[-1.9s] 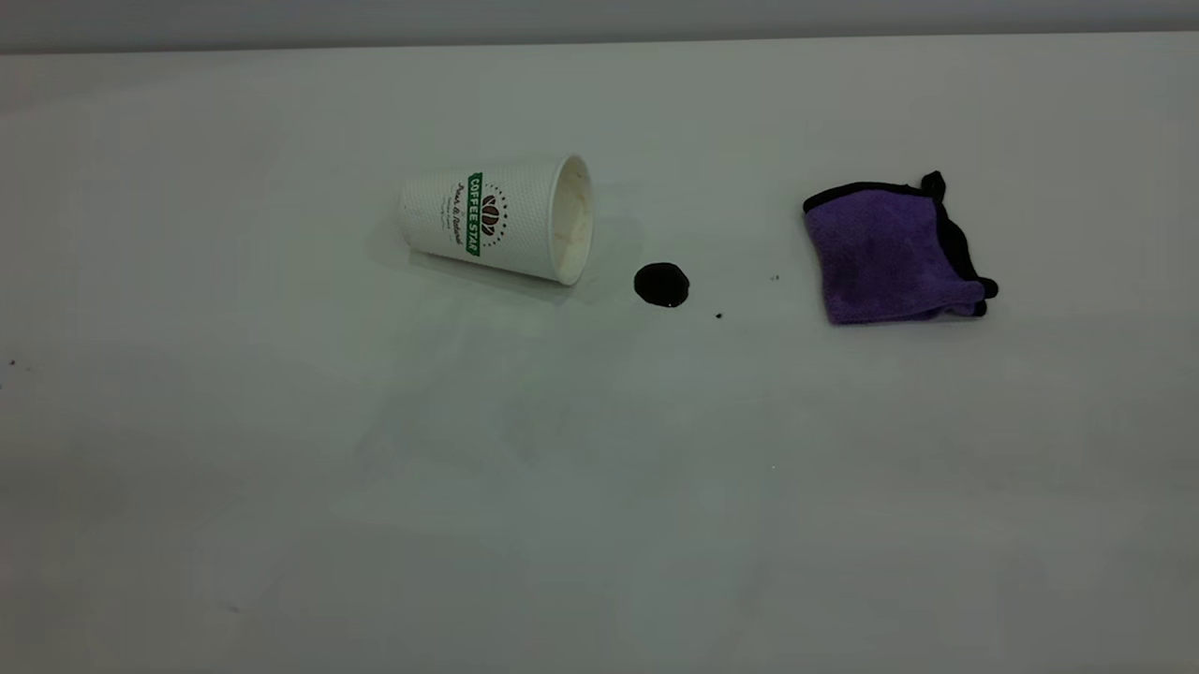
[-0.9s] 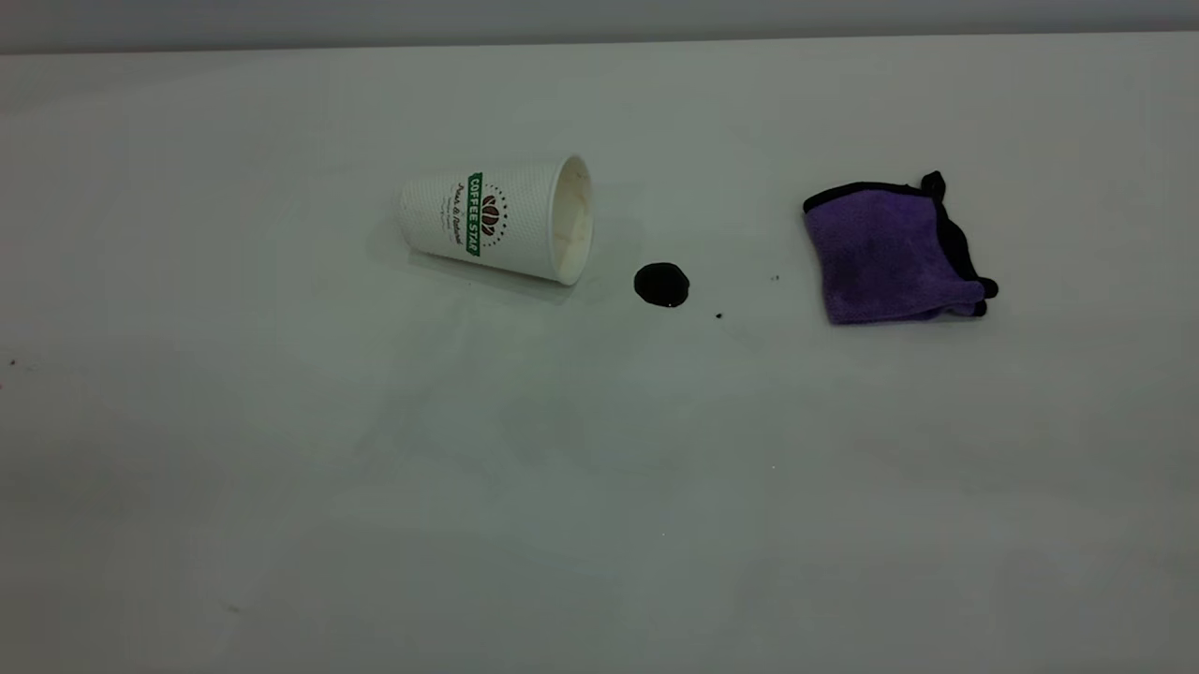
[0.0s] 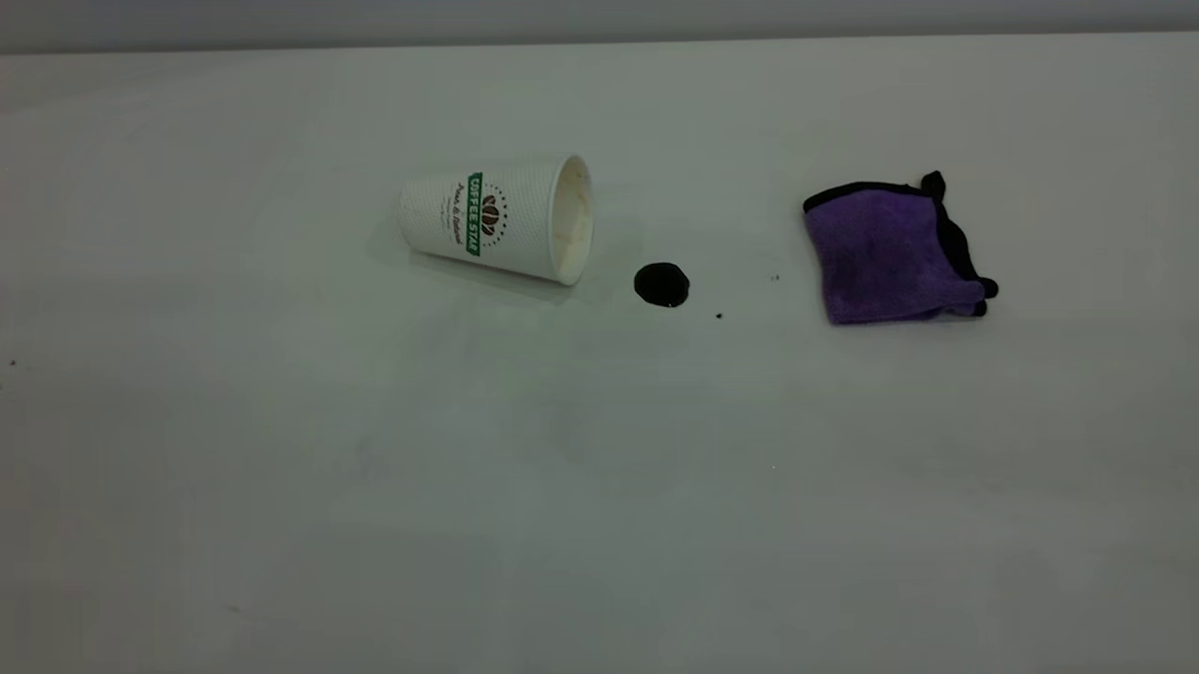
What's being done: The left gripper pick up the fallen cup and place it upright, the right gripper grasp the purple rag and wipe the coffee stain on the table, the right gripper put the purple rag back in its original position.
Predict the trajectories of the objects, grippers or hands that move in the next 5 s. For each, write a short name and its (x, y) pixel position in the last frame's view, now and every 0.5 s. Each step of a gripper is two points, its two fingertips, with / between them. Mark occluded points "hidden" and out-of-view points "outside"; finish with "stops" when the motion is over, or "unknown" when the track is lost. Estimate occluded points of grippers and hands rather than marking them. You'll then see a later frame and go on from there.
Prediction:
white paper coffee cup: (498, 219) (498, 219) (498, 219) (498, 219) (498, 219) (498, 219) (494, 219) (464, 210) (458, 143) (430, 120) (435, 155)
robot's left gripper: outside outside outside/(236, 13) (449, 44)/(533, 81) (538, 89)/(614, 127) (516, 133)/(589, 173) (487, 152)/(557, 194) (492, 149)/(515, 163) (478, 57)/(480, 58) (381, 36)/(383, 37) (401, 75)/(403, 75)

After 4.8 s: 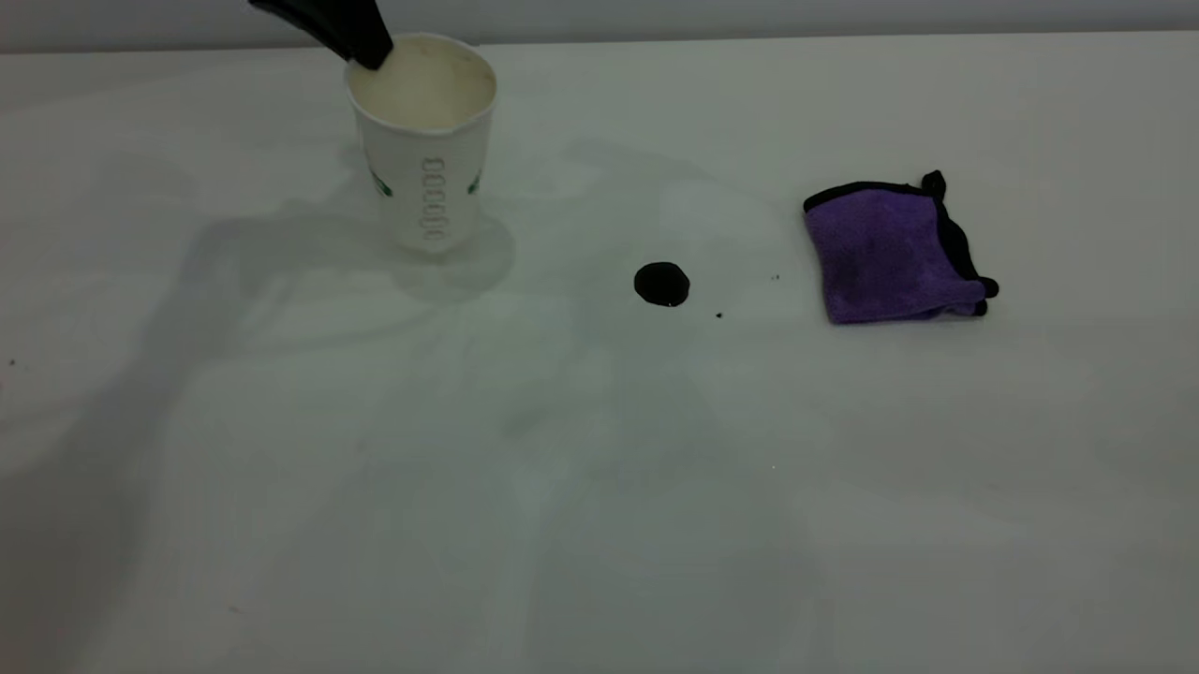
white paper coffee cup: (425, 140) (453, 185) stops
robot's left gripper: (383, 55)/(384, 55) (414, 104)/(415, 104) (414, 107)/(419, 107) (393, 90)/(438, 94) outside outside outside outside outside outside outside

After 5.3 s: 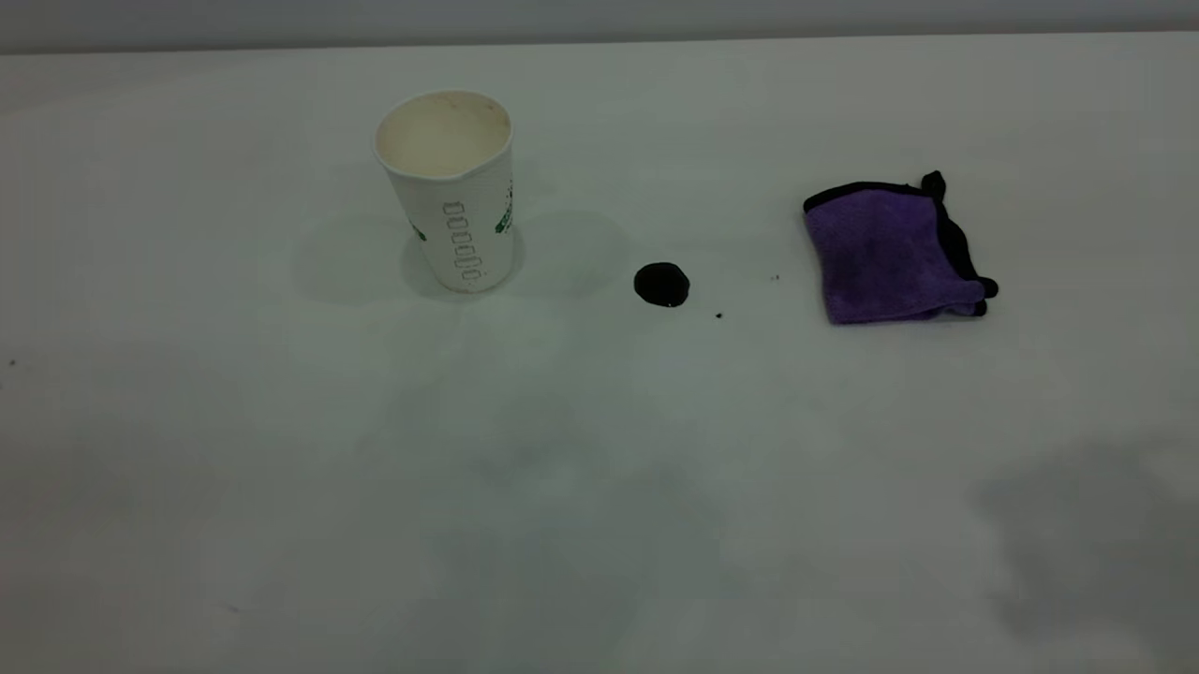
purple rag with black trim: (894, 253) (894, 253) (894, 253) (849, 256) (804, 259) (759, 262) (685, 287) (625, 350) (643, 386) (826, 301) (924, 260)
robot's right gripper: outside (975, 116)/(1060, 91) (880, 189)/(955, 173) (852, 216)/(917, 195) (872, 252)/(904, 240) (754, 248)/(759, 246) (674, 261)/(679, 259) (616, 321)/(621, 318) (611, 390)/(617, 386) (824, 276)/(831, 273) (956, 251)/(967, 249)

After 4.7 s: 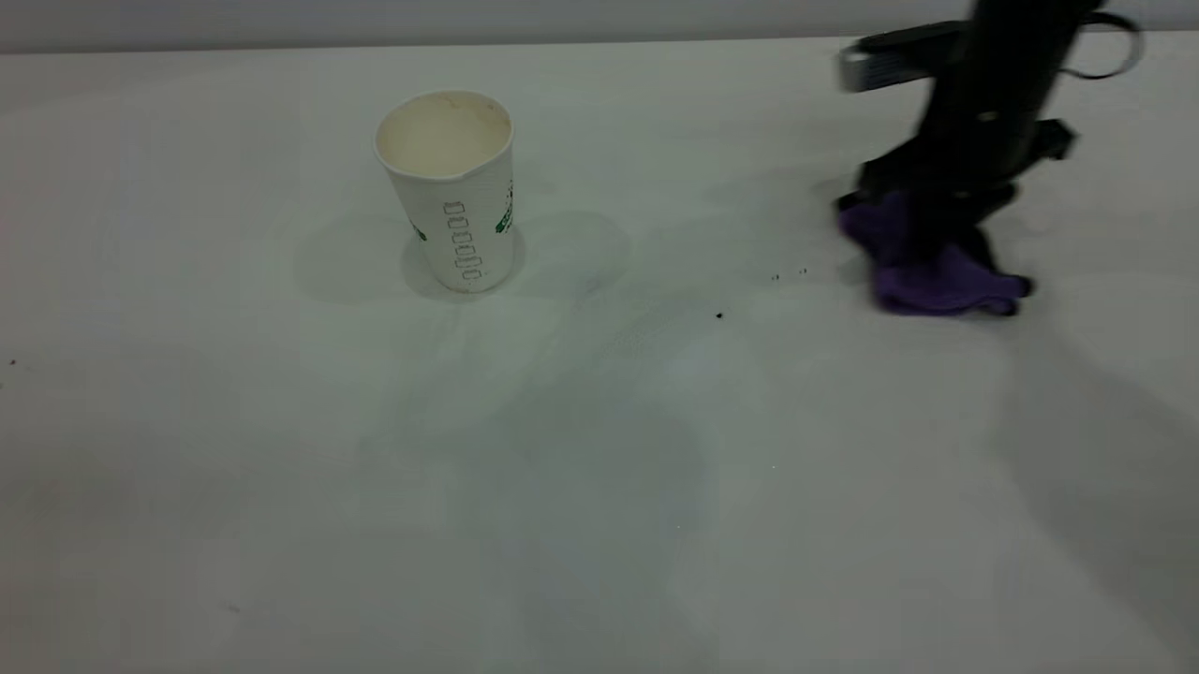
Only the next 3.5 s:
robot's right gripper: (925, 251)/(934, 249) (917, 258)/(937, 254) (887, 177)/(946, 171) outside outside outside outside outside

